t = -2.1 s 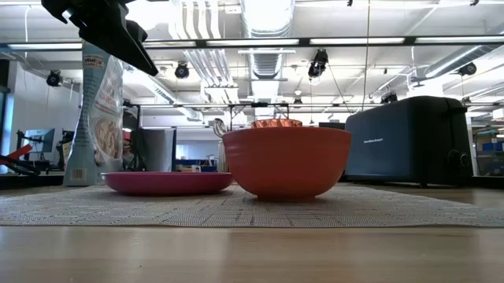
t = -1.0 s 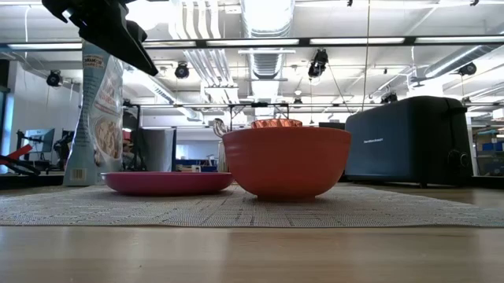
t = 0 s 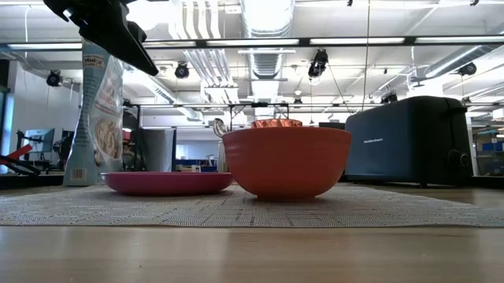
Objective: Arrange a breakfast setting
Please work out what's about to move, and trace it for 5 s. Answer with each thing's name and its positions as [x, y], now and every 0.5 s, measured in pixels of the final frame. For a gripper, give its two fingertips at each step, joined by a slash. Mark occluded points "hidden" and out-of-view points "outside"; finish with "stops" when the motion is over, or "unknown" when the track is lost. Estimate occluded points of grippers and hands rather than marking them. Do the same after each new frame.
robot's left gripper: [156, 73]/[151, 69] [156, 73]/[150, 69] [156, 74]/[151, 69] [158, 71]/[153, 66] [161, 65]/[157, 58] [163, 62]/[159, 55] [164, 61]/[160, 54] [166, 58]/[162, 51] stops

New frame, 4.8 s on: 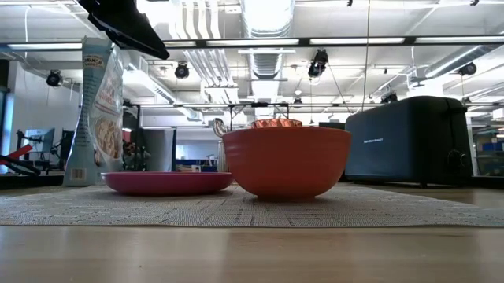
red apple: hidden [501, 11] [438, 54] [374, 97] [349, 123] [345, 130] [345, 158] [341, 166] [334, 167] [329, 168] [327, 168]
robot's left gripper: [167, 57]/[164, 49] [166, 57]/[162, 49] [165, 58]/[161, 50] [162, 61]/[158, 54] [162, 61]/[158, 54] [163, 61]/[158, 54] [162, 61]/[158, 54] [162, 61]/[158, 54] [163, 61]/[158, 54] [168, 55]/[163, 48] [174, 49]/[174, 42]
robot's right gripper: outside outside [349, 25]/[359, 29] [357, 95]/[369, 99] [356, 124]/[367, 128] [350, 125]/[362, 129] [354, 159]/[366, 163] [347, 164]/[371, 173] [336, 106]/[356, 117] [318, 88]/[336, 96] [270, 96]/[285, 102]

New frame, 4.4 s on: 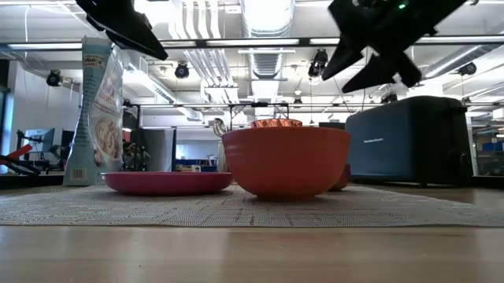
white-handled spoon and fork set: [228, 145] [228, 145] [228, 145] [228, 145] [228, 145] [232, 144] [233, 143] [233, 145] [234, 146] [234, 147] [235, 136]
robot's left gripper: [165, 58]/[161, 50] [175, 48]/[174, 41] [174, 50]/[174, 41] [173, 51]/[173, 42] [171, 53]/[171, 45] stops
robot's right gripper: [325, 81]/[342, 92] [282, 96]/[298, 102] [237, 107]/[253, 110] [227, 130]/[243, 133] [222, 139]/[236, 141] [227, 135]/[239, 136] [224, 129]/[236, 130] [229, 133]/[241, 134] [227, 140]/[238, 142] [231, 141]/[232, 141] [230, 137]/[230, 137]

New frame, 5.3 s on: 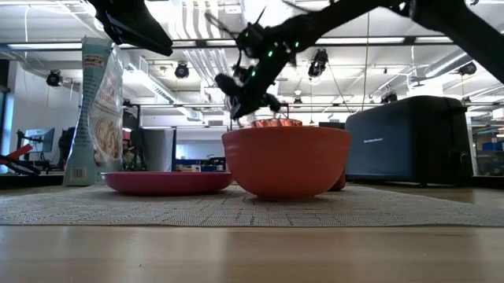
white-handled spoon and fork set: [238, 120] [268, 87] [298, 54] [370, 56] [409, 89] [428, 142] [420, 178] [417, 192] stops
robot's left gripper: [171, 53]/[171, 46] [171, 53]/[171, 46] [170, 55]/[171, 48] [164, 66]/[164, 60] [163, 67]/[162, 61] [161, 66]/[159, 59] [160, 66]/[159, 59] [160, 66]/[159, 59] [160, 66]/[159, 59] [161, 64]/[160, 57] [172, 34]/[171, 24]
robot's right gripper: [235, 117]/[235, 117] [247, 62]/[248, 62] [279, 57]/[279, 58] [323, 49]/[324, 49] [361, 94]/[362, 95] [382, 144]/[383, 144] [368, 177]/[369, 178] [370, 187]/[372, 188] [369, 181]/[382, 185] [343, 85]/[345, 92] [348, 77]/[345, 80]

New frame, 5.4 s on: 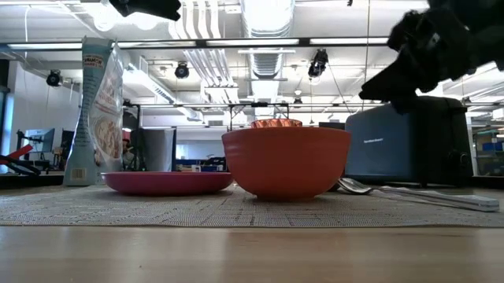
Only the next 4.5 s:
robot's left gripper: [178, 19]/[179, 9] [181, 14]/[182, 5] [181, 14]/[182, 4] [181, 14]/[181, 4] outside outside [126, 41]/[122, 30] [115, 88]/[110, 80] [112, 49]/[107, 37] [106, 15]/outside
robot's right gripper: [362, 89]/[360, 94] [374, 104]/[372, 109] [371, 113]/[370, 118] stops

